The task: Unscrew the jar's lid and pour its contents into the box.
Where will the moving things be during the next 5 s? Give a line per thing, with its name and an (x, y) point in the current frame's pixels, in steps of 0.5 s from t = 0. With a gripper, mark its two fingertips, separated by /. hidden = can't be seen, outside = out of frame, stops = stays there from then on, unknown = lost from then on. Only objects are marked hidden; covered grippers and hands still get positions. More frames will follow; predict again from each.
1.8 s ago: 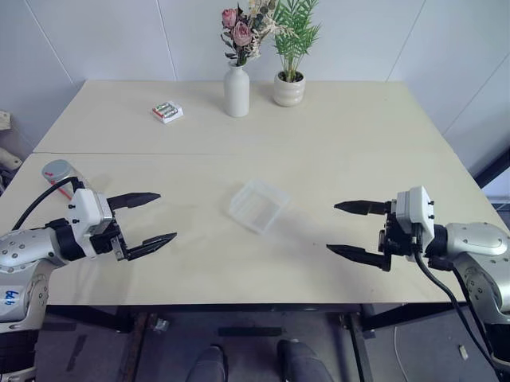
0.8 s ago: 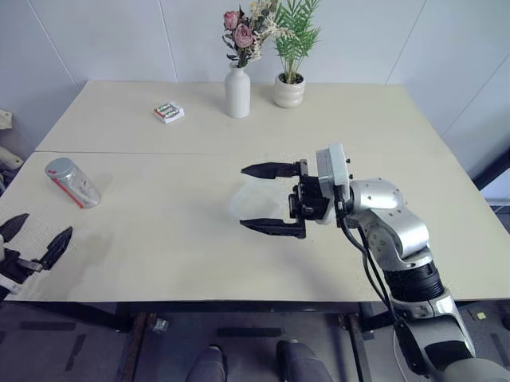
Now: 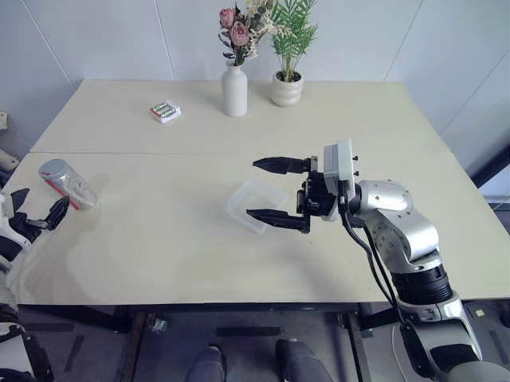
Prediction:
silver can-shaped jar: (69, 185) (70, 185) (69, 185) (70, 184) (83, 183) (122, 188) (158, 203) (195, 219) (224, 229) (226, 222) (230, 223)
grey lid with red mark: (54, 170) (56, 169) (55, 170) (59, 169) (74, 168) (112, 175) (150, 189) (188, 203) (220, 212) (222, 205) (225, 207)
left gripper: (29, 189)/(69, 197) (32, 173)/(72, 181) (43, 173)/(81, 181) (47, 175)/(81, 182) (66, 176)/(93, 183) (113, 184)/(131, 192) (153, 196)/(166, 209) (192, 208)/(201, 225) (224, 216)/(229, 237) (225, 208)/(229, 230) (229, 210)/(233, 232)
right gripper: (253, 164)/(246, 211) (257, 162)/(249, 209) (263, 158)/(253, 205) (268, 158)/(256, 204) (272, 161)/(259, 205) (273, 166)/(261, 209) (256, 173)/(243, 215) (239, 179)/(225, 220) (224, 184)/(209, 223) (218, 183)/(202, 216) (217, 190)/(206, 218)

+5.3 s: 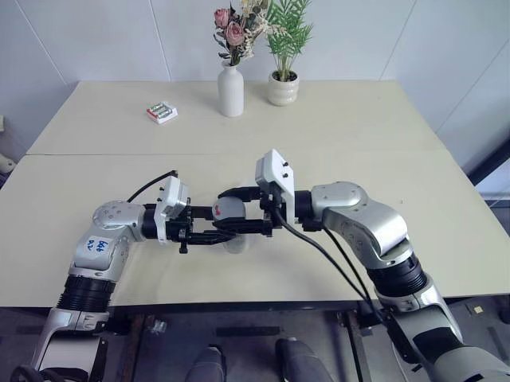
right gripper: (218, 196)/(212, 224) (216, 197)/(219, 231) (213, 194)/(222, 236) (214, 170)/(219, 214) (201, 182)/(199, 224) (213, 179)/(211, 218) (232, 173)/(230, 211) (261, 165)/(257, 200) (224, 176)/(221, 214) (214, 184)/(209, 219) (222, 182)/(218, 218)

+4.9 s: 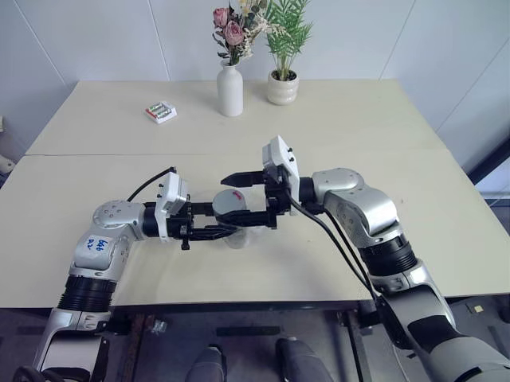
right gripper: (220, 182)/(215, 218) (232, 183)/(229, 219) (260, 169)/(253, 201) (255, 176)/(254, 210) (225, 184)/(227, 222) (214, 183)/(212, 220) (218, 183)/(215, 220) (223, 183)/(222, 218) (229, 185)/(227, 220) (226, 184)/(227, 220) (218, 187)/(218, 224)

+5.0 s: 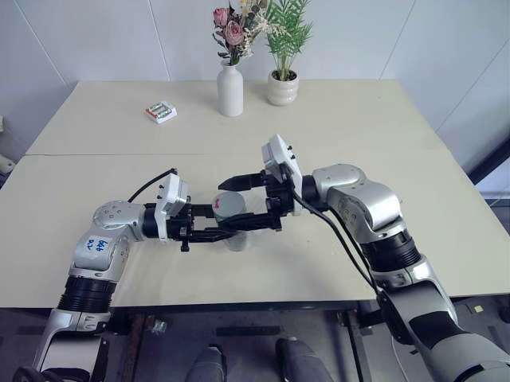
silver can-shaped jar: (232, 224) (232, 224) (230, 224) (230, 230) (226, 220) (228, 218) (224, 214) (214, 199) (214, 177) (236, 151) (257, 148)
grey lid with red mark: (229, 205) (228, 205) (219, 168) (285, 127) (364, 177) (358, 193) (352, 193) hidden hidden hidden hidden
left gripper: (234, 212)/(237, 233) (233, 211)/(237, 232) (232, 213)/(235, 234) (233, 219)/(234, 240) (229, 209)/(231, 231) (230, 206)/(232, 227) (226, 202)/(229, 224) (214, 188)/(221, 208) (214, 166)/(222, 185) (238, 160)/(238, 141) (261, 160)/(264, 152)
right gripper: (218, 187)/(218, 224) (216, 193)/(216, 219) (207, 155)/(205, 178) (279, 115)/(270, 136) (359, 169)/(349, 177) (358, 183)/(342, 190) (367, 158)/(341, 172) (296, 163)/(288, 197) (295, 181)/(286, 215) (305, 183)/(293, 213) (307, 174)/(290, 201)

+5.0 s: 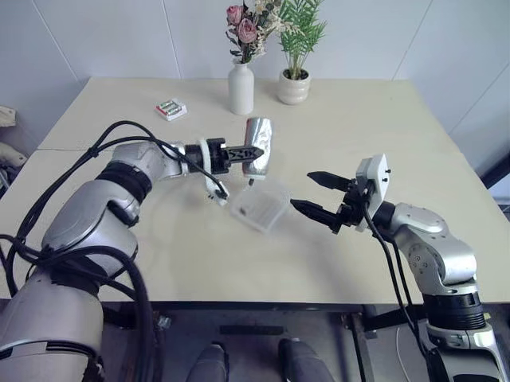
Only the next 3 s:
silver can-shaped jar: (257, 148) (266, 150) (216, 123) (183, 141) (150, 159) (125, 174) (119, 174)
small brown nut: (251, 182) (247, 205) (245, 205) (244, 205) (243, 204) stops
left gripper: (261, 160)/(264, 152) (265, 161)/(270, 158) (226, 131)/(214, 111) (183, 144)/(185, 134) (141, 158)/(156, 156) (103, 172)/(135, 174) (80, 193)/(119, 198)
right gripper: (307, 174)/(290, 201) (298, 175)/(281, 201) (296, 176)/(280, 201) (286, 178)/(274, 207) (277, 179)/(267, 213) (269, 181)/(261, 218) (271, 183)/(265, 220)

